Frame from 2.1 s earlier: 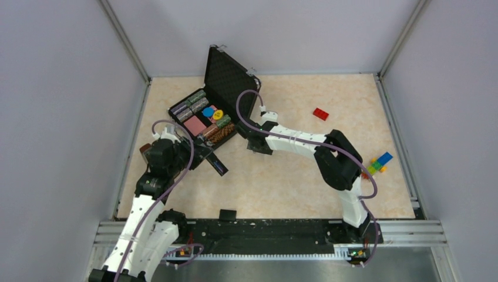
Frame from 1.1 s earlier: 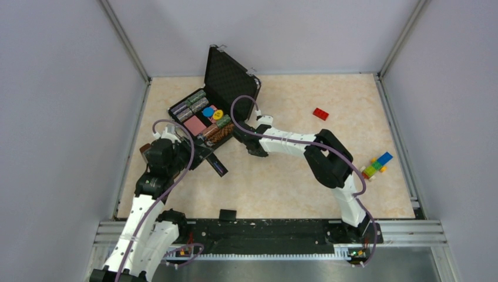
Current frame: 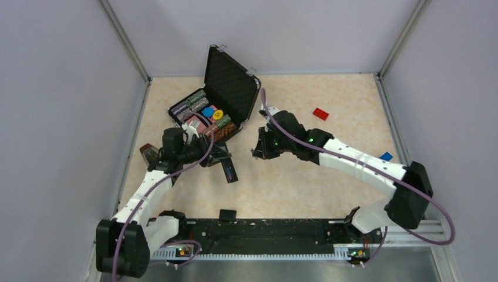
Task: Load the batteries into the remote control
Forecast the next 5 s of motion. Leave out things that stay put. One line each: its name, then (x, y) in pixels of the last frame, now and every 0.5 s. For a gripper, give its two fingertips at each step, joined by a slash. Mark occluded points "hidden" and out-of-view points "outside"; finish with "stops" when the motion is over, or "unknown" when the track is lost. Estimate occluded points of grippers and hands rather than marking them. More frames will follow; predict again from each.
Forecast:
black remote control: (227, 162) (241, 159) (244, 158) (246, 157) stops
small battery: (254, 153) (256, 166) (260, 170) (261, 172) (261, 172) (260, 173) (259, 173) (258, 173) (257, 172) (257, 171) (257, 167)
robot's left gripper: (230, 156)/(231, 155) (245, 152)/(246, 151) (247, 152)/(248, 150) (248, 150)/(249, 148) (249, 151)/(250, 149) (251, 153)/(252, 151) stops
robot's right gripper: (254, 154)/(255, 154) (257, 167)/(257, 167) (260, 169)/(260, 169) (260, 172)/(261, 172) (260, 172)/(260, 172) (259, 173)/(260, 173) (259, 173)/(260, 173) (258, 174)/(259, 174) (256, 170)/(258, 170) (255, 170)/(261, 169) (256, 166)/(272, 166)

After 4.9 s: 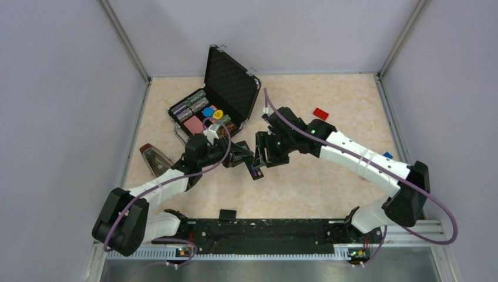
black remote control: (251, 160) (247, 149) (244, 139) (243, 139) (241, 139) (241, 139) (242, 141) (229, 144) (207, 148) (195, 147) (194, 144)
small battery: (258, 171) (255, 157) (251, 146) (250, 145) (249, 144) (249, 146) (250, 148) (238, 151) (216, 156) (203, 153) (202, 152)
robot's left gripper: (252, 155)/(253, 153) (250, 144)/(250, 141) (245, 131)/(245, 128) (242, 129)/(241, 126) (241, 131)/(240, 128) (241, 131)/(241, 128) (241, 130)/(240, 127) (239, 133)/(240, 131) (206, 138)/(208, 136) (183, 137)/(185, 135) (187, 135)/(190, 133)
robot's right gripper: (253, 167)/(265, 166) (258, 165)/(273, 167) (252, 144)/(259, 149) (253, 139)/(257, 144) (252, 142)/(255, 144) (253, 144)/(254, 145) (252, 146)/(254, 147) (252, 149)/(261, 154) (245, 188)/(259, 185) (231, 219)/(241, 202) (233, 224)/(234, 206)

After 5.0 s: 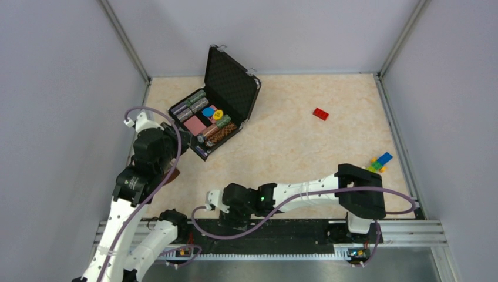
black remote control: (194, 144) (195, 143) (195, 143) (196, 144) (203, 146) (213, 148) (217, 146) (222, 145) stops
small battery: (202, 152) (202, 150) (203, 150) (203, 150) (212, 153) (222, 157) hidden hidden hidden hidden hidden
black battery cover: (227, 215) hidden hidden hidden hidden (237, 191) hidden hidden hidden hidden hidden
robot's left gripper: (187, 136)/(189, 133) (188, 133)/(190, 130) (189, 134)/(191, 131) (189, 135)/(191, 132) (191, 136)/(193, 134) (211, 139)/(213, 137) (217, 130)/(218, 129) (222, 132)/(223, 132) (224, 137)/(225, 136) stops
robot's right gripper: (233, 224)/(235, 204) (229, 222)/(230, 209) (232, 217)/(232, 205) (232, 216)/(233, 206) (236, 208)/(238, 199) (241, 195)/(246, 187) (236, 174)/(244, 167) (235, 164)/(243, 159) (232, 162)/(241, 157) stops

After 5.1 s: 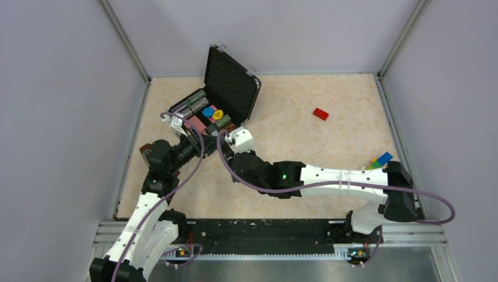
black remote control: (222, 146) (222, 146) (221, 145) (221, 147) (221, 151) (221, 154) (220, 158) (218, 161) (217, 163) (217, 165) (213, 160)
small battery: hidden hidden hidden hidden (228, 160) (229, 163) (228, 167) (227, 170) (226, 173) (225, 174) (221, 169)
black battery cover: hidden hidden hidden (260, 202) (290, 231) (290, 231) (290, 231) (290, 231) (290, 231) hidden hidden
robot's left gripper: (224, 138)/(225, 137) (224, 139)/(225, 138) (223, 137)/(225, 137) (224, 139)/(226, 138) (221, 144)/(223, 142) (220, 149)/(222, 148) (219, 150)/(220, 148) (218, 153)/(220, 152) (217, 155)/(219, 154) (217, 157)/(219, 156) (211, 153)/(213, 151)
robot's right gripper: (230, 164)/(238, 159) (229, 165)/(237, 160) (227, 163)/(237, 158) (226, 160)/(240, 153) (248, 175)/(265, 169) (282, 205)/(304, 203) (281, 218)/(304, 221) (280, 226)/(303, 231) (286, 228)/(302, 231) (273, 220)/(288, 219) (274, 202)/(287, 188)

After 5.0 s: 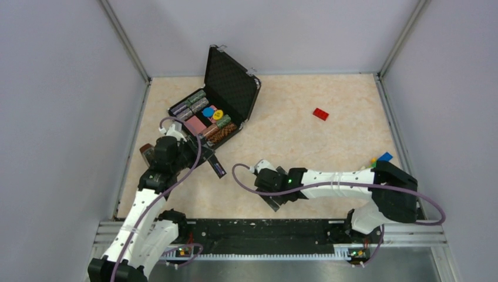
black remote control: (212, 160) (208, 156) (206, 157) (207, 158) (209, 160) (228, 161) (240, 157) stops
small battery: (220, 169) (215, 164) (214, 165) (215, 166) (217, 169) (232, 171) hidden hidden hidden hidden hidden
black battery cover: hidden (278, 195) (278, 195) (277, 196) (275, 196) (258, 175) (246, 170) hidden hidden hidden hidden
robot's left gripper: (211, 153)/(213, 151) (204, 147)/(206, 145) (202, 149)/(205, 147) (203, 151)/(206, 149) (206, 154)/(209, 152) (230, 152)/(231, 151) (243, 149)/(245, 149) stops
robot's right gripper: (274, 202)/(287, 188) (261, 190)/(281, 177) (267, 190)/(286, 194) (272, 197)/(286, 201) (273, 198)/(281, 200) (260, 182)/(267, 179) (243, 180)/(250, 175) (250, 179)/(257, 174) (246, 177)/(253, 172) stops

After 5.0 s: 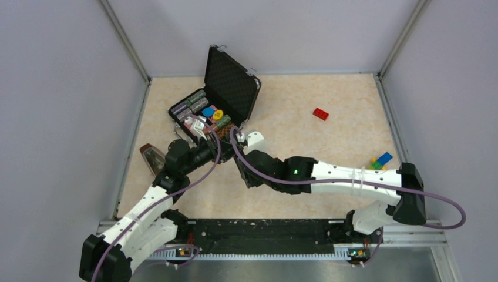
black remote control: (237, 155) (237, 155) (237, 154) (238, 154) (240, 153) (239, 147) (239, 143) stops
black battery cover: hidden hidden hidden hidden (246, 161) (246, 156) (247, 151) stops
robot's left gripper: (241, 147)/(243, 147) (240, 148)/(242, 148) (240, 147)/(242, 147) (240, 148)/(241, 147) (238, 141)/(239, 140) (238, 134)/(237, 132) (236, 131)/(235, 128) stops
robot's right gripper: (244, 174)/(252, 170) (243, 175)/(251, 170) (242, 174)/(252, 169) (236, 174)/(257, 165) (246, 163)/(266, 164) (235, 151)/(251, 154) (237, 148)/(244, 151) (239, 148)/(241, 150) (234, 147)/(236, 149) (233, 147)/(235, 149) (227, 145)/(230, 148)

